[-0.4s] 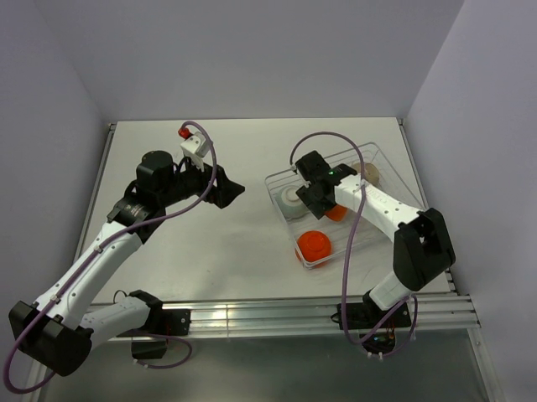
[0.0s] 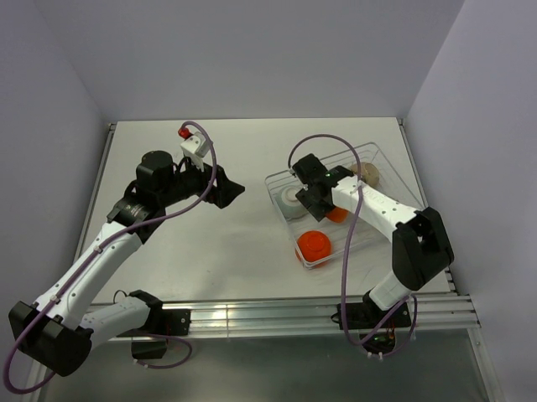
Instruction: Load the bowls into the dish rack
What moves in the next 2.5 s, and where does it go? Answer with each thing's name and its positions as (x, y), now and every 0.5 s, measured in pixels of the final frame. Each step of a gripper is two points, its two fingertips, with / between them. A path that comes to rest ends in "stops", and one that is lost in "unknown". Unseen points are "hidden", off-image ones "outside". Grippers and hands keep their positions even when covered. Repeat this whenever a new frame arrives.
orange bowl: (335, 209) (333, 210) (325, 217) stops
robot's left gripper: (222, 173)/(244, 187) (221, 171)/(243, 186) (220, 171)/(242, 186) (217, 169)/(240, 181) (189, 157)/(213, 160) (168, 182)/(193, 182)
robot's right gripper: (324, 214)/(341, 200) (324, 214)/(339, 199) (320, 227)/(340, 208) (317, 203)/(341, 186) (351, 171)/(379, 165) (354, 189)/(379, 189)

